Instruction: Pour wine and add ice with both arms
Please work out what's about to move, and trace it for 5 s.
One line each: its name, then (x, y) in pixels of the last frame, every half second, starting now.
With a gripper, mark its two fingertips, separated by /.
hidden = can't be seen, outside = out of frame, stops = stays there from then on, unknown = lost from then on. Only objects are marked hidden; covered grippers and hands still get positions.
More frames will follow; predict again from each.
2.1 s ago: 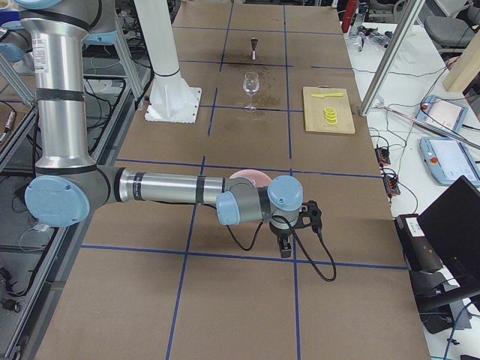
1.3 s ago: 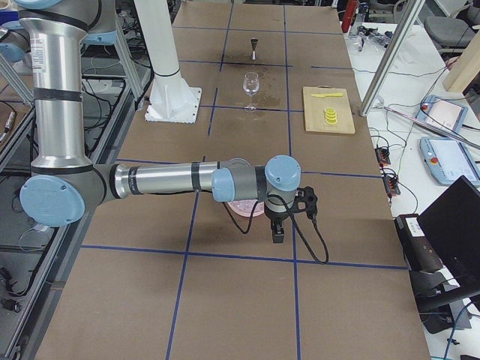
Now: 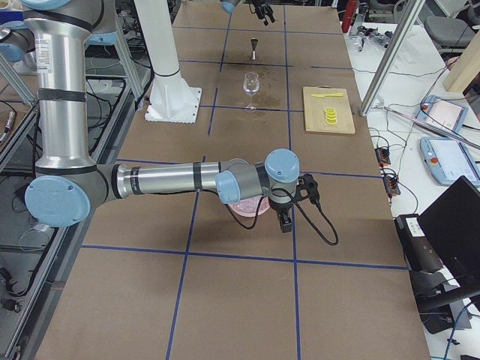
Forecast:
robot's left gripper: (268, 27)/(261, 30) (258, 30)/(252, 34) (252, 34)/(246, 39) (249, 40)/(244, 47) (249, 46)/(244, 53) (251, 47)/(247, 54) (251, 50)/(248, 57) (252, 52)/(249, 57) stops

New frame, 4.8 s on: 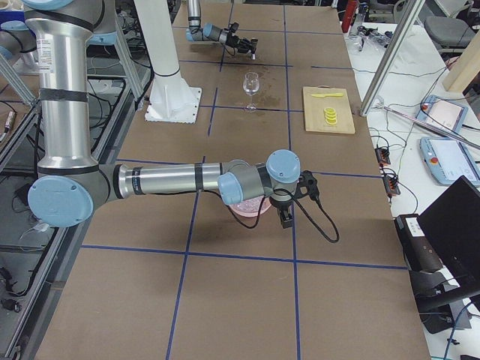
steel jigger: (254, 49) (254, 49) (254, 48) (254, 47) (254, 47) (255, 50) (255, 52) (255, 55) (256, 58) stops
robot's left gripper: (252, 54)/(251, 57) (252, 54)/(251, 56) (252, 53)/(251, 55) (252, 52)/(251, 53) (252, 53)/(251, 55) (253, 55)/(252, 56) (254, 56)/(252, 58) (254, 59)/(253, 61) (254, 62)/(253, 65) stops

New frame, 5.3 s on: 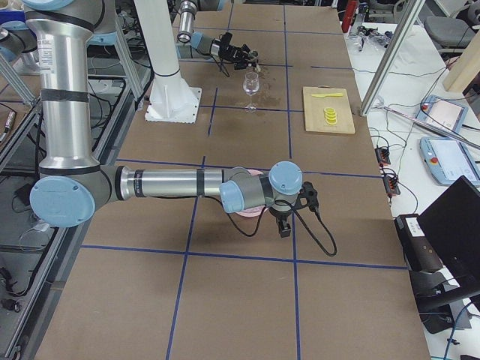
steel jigger: (256, 61) (256, 61) (257, 62) (258, 62) (259, 61) (259, 60) (259, 59) (260, 57) (260, 54) (260, 51) (259, 44)
robot's left gripper: (254, 65)/(253, 69) (254, 66)/(253, 69) (255, 66)/(254, 70) (258, 66)/(256, 70) (259, 65)/(257, 69) (259, 63)/(258, 67) (260, 62)/(259, 65) (260, 59)/(259, 62) (260, 57)/(259, 60) (261, 53)/(260, 58) (260, 48)/(259, 52)

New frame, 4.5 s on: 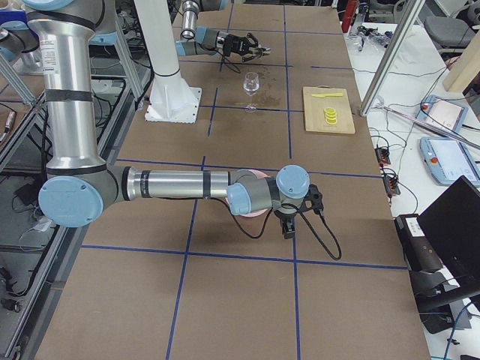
steel jigger: (260, 51) (260, 44) (259, 37) (258, 31) (256, 34) (254, 38) (251, 41) (250, 43) (249, 44) stops
robot's left gripper: (261, 54)/(260, 58) (260, 48)/(259, 52) (258, 43)/(257, 46) (257, 37)/(256, 38) (255, 39)/(253, 41) (254, 43)/(253, 45) (250, 47)/(249, 48) (248, 46)/(248, 48) (247, 48)/(246, 49) (246, 51)/(245, 52) (245, 52)/(244, 54)
robot's right gripper: (279, 208)/(285, 232) (282, 204)/(289, 228) (283, 201)/(290, 224) (283, 200)/(290, 223) (284, 195)/(290, 219) stops

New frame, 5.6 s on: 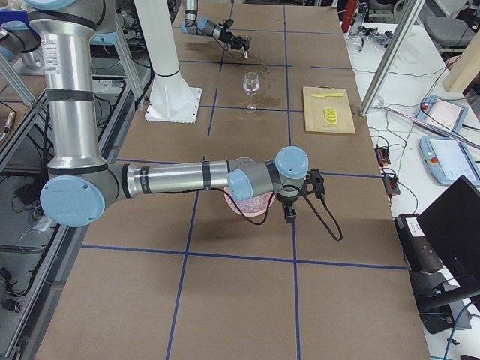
clear ice cube: (245, 203) (245, 203) (245, 203) (245, 203) (245, 203) (245, 203) (245, 203) (245, 203) (248, 196) (253, 178) (258, 161)
robot's left gripper: (245, 53)/(244, 54) (245, 53)/(244, 55) (245, 52)/(241, 57) (242, 49)/(236, 55) (236, 41)/(228, 47) (238, 35)/(230, 40) (256, 28)/(247, 36) (257, 29)/(250, 36) (258, 30)/(251, 37) (258, 30)/(251, 36) (264, 26)/(259, 31)
robot's right gripper: (282, 194)/(287, 217) (282, 194)/(287, 217) (282, 194)/(287, 217) (282, 193)/(287, 217) (280, 187)/(284, 210) (268, 179)/(269, 200) (259, 174)/(260, 195) (251, 180)/(250, 199) (248, 190)/(246, 203) (248, 191)/(248, 196) (255, 168)/(254, 173)

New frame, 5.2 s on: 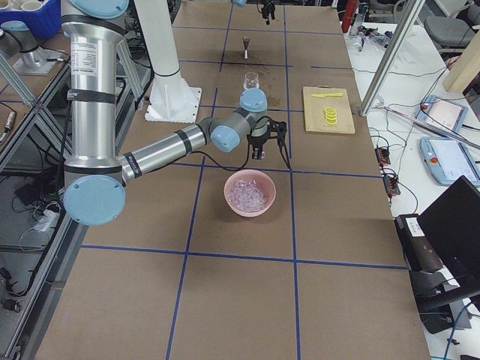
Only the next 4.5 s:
clear ice cube: (260, 155) (259, 122) (253, 90) (253, 83) (252, 77) (251, 72) (251, 76) hidden hidden hidden
robot's left gripper: (268, 25)/(263, 30) (274, 21)/(268, 26) outside/(272, 7) outside/(270, 5) stops
robot's right gripper: (258, 156)/(258, 161) (262, 123)/(261, 128) (253, 92)/(251, 96) (244, 75)/(243, 79) (249, 68)/(247, 72) (252, 71)/(250, 75) (252, 71)/(249, 79) (256, 75)/(252, 84) (272, 101)/(269, 117) (285, 147)/(288, 165)

